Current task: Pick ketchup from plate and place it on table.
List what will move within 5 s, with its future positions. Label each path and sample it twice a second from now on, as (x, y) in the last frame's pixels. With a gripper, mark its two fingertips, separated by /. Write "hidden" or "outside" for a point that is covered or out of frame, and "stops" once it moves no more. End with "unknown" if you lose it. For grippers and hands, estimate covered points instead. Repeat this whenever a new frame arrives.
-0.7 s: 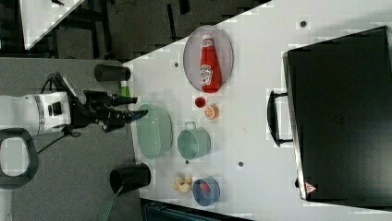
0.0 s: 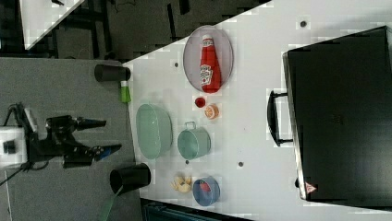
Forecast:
red ketchup bottle: (210, 67) (210, 67) (210, 67) (210, 67) (206, 67) (201, 67) (197, 67) (175, 75) (160, 85) (197, 102) (228, 115)
black two-finger gripper: (121, 146)/(106, 123) (157, 123)/(145, 107) (194, 100)/(183, 92) (215, 79)/(208, 77) (214, 79)/(207, 77) (212, 79)/(205, 77) (210, 79)/(203, 77) (189, 94)/(181, 93) (175, 110)/(166, 109) (209, 124)/(201, 122) (236, 136)/(226, 131)

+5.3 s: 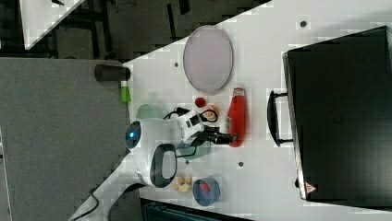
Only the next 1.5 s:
black two-finger gripper: (237, 138)/(221, 129) (212, 130)/(193, 120) (174, 130)/(156, 116) (140, 131)/(124, 112)

